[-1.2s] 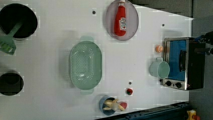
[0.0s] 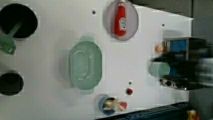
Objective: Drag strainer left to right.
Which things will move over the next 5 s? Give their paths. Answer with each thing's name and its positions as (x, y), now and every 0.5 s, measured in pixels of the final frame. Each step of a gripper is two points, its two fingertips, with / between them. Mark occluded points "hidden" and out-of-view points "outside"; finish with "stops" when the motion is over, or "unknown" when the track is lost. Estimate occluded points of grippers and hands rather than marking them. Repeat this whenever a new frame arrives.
green oval strainer: (86, 65) (86, 65) (87, 65) (89, 66) (95, 65) (109, 64) (123, 63) (136, 63) (142, 63) (144, 63) (144, 63)
black robot gripper: (151, 61)/(161, 79) (103, 66)/(111, 84) (90, 65)/(96, 82) (91, 61)/(95, 77) (97, 59)/(99, 73) (111, 58)/(112, 72) (125, 57)/(126, 70) (136, 57)/(136, 71) (143, 57)/(144, 70) (151, 57)/(154, 70) (171, 58)/(176, 68)

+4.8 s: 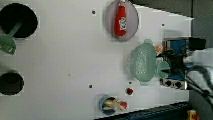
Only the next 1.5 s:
black robot gripper: (155, 57)/(161, 71) (193, 59)/(199, 63) outside (201, 62)/(207, 62)

